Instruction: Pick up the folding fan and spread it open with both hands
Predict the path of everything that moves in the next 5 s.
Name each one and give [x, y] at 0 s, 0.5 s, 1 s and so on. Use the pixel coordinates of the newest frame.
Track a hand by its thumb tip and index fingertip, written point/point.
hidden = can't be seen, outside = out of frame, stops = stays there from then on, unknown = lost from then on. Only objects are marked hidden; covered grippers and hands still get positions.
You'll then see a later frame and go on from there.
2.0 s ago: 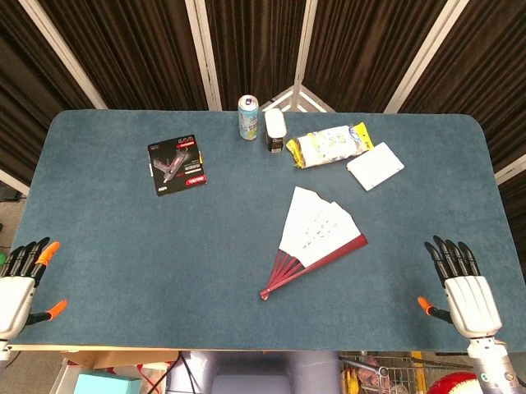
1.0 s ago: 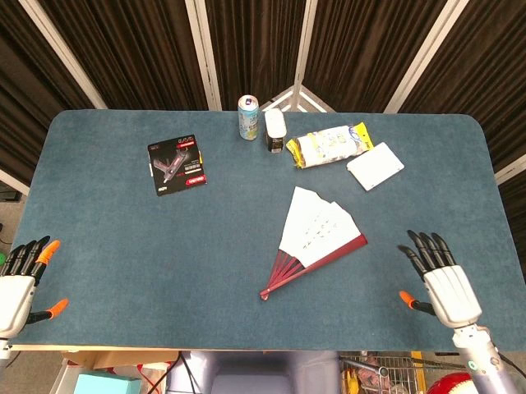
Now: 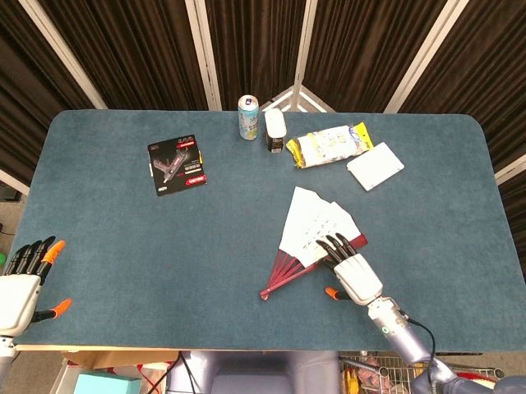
red and white folding fan: [314, 236] [314, 236] [314, 236] [314, 236] [314, 236] [315, 236] [314, 230] [299, 218] [287, 201] [278, 195] [273, 194]
left robot hand: [71, 300]/[64, 241] [71, 299]/[64, 240] [71, 298]/[63, 240] [71, 298]/[63, 240] [70, 298]/[62, 240] [67, 297]/[58, 239] [70, 297]/[62, 239] [89, 272]/[86, 211] [129, 246]/[131, 192] [167, 215]/[172, 176] [196, 207]/[203, 178]
right robot hand: [325, 289]/[320, 262] [315, 284]/[310, 262] [304, 281]/[301, 264] [301, 282]/[297, 265] [294, 281]/[293, 272] [294, 277]/[293, 269] [295, 260]/[293, 253] [285, 218]/[286, 212] [276, 194]/[276, 188] [268, 190]/[269, 184] [265, 188]/[265, 182]

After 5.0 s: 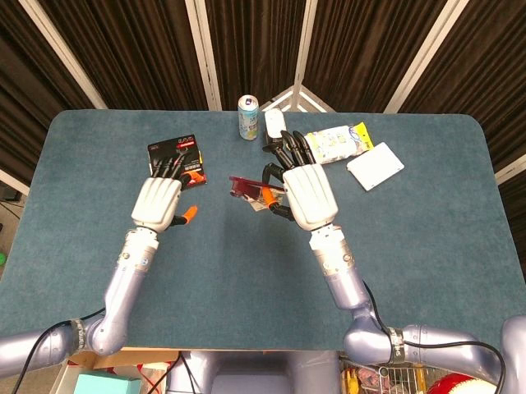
red and white folding fan: [273, 194] [267, 195] [262, 199] [261, 199] [273, 188] [278, 201] [283, 196] [288, 190] [290, 187] [292, 190] [286, 204]
left robot hand: [196, 207]/[203, 178] [223, 208]/[225, 176] [229, 202]/[224, 181] [204, 190]/[205, 181] [168, 179]/[171, 172] [171, 185]/[173, 178] [178, 180]/[180, 172] [181, 176]/[184, 169] [185, 174]/[187, 167] [187, 174]/[189, 168] [183, 195]/[186, 185]
right robot hand: [265, 188]/[265, 182] [259, 190]/[260, 184] [253, 192]/[254, 185] [280, 193]/[281, 182] [312, 192]/[312, 185] [324, 203]/[322, 195] [332, 198]/[330, 190] [335, 194]/[334, 186] [338, 194]/[336, 186] [338, 196]/[336, 189] [332, 217]/[330, 210]

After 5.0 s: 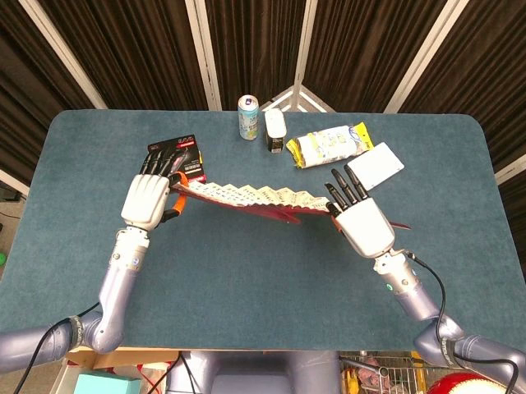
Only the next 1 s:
red and white folding fan: [286, 204] [298, 214] [306, 224]
left robot hand: [183, 195]/[186, 185] [173, 210]/[175, 174] [162, 218]/[165, 171]
right robot hand: [332, 217]/[330, 210] [338, 233]/[331, 225] [347, 253]/[340, 240]

